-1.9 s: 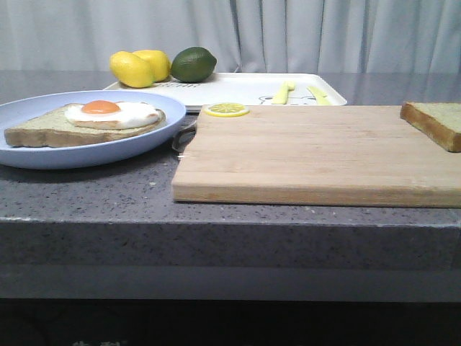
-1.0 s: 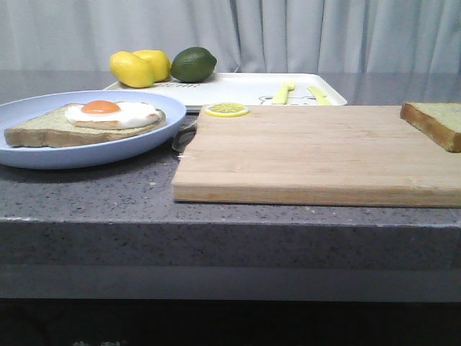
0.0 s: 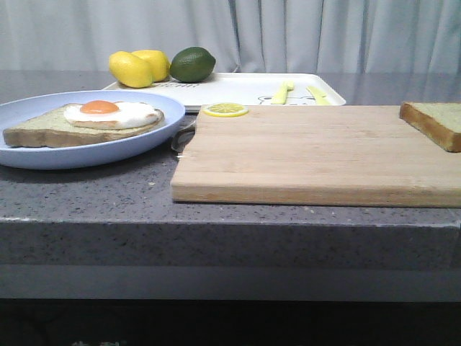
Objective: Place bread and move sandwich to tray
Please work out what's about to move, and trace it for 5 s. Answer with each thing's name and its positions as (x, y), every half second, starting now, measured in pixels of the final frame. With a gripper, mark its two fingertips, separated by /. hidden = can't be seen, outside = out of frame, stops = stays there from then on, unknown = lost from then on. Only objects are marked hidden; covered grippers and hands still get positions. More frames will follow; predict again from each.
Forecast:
plain bread slice: (442, 124) (442, 124) (442, 124) (442, 124) (442, 124) (437, 124) (418, 51) hidden (56, 20) (65, 59) (75, 97)

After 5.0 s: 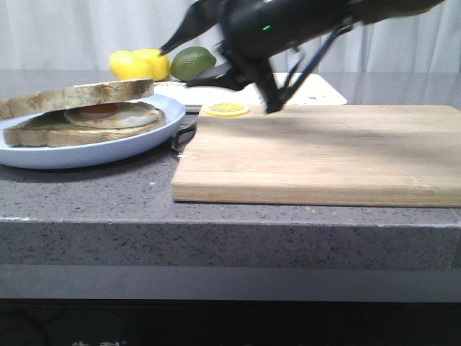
plain bread slice: (75, 97) (75, 99) (75, 100) (75, 100) (75, 100) (75, 99) (74, 84) (85, 13) (157, 8) (194, 39) (200, 59)
light blue plate: (81, 130) (81, 130) (81, 130) (81, 130) (81, 130) (80, 130) (80, 114) (102, 41) (167, 33) (197, 61) (206, 78)
bread slice with fried egg: (86, 125) (86, 125) (86, 125) (86, 125) (86, 125) (86, 125) (86, 110) (108, 35) (172, 27) (201, 58) (209, 74)
left gripper: outside outside outside outside outside (10, 110)/(2, 126) (4, 98)/(0, 110) (22, 38)/(17, 47) (108, 31)/(99, 36) (146, 57)/(137, 61) (156, 80)/(146, 84)

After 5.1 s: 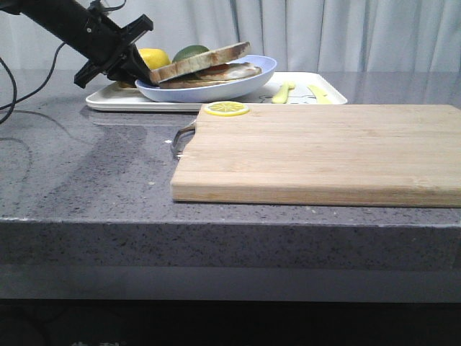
left gripper: (157, 84)/(147, 88) (159, 44)/(141, 57) (144, 1)/(130, 4) outside outside outside outside outside outside outside outside

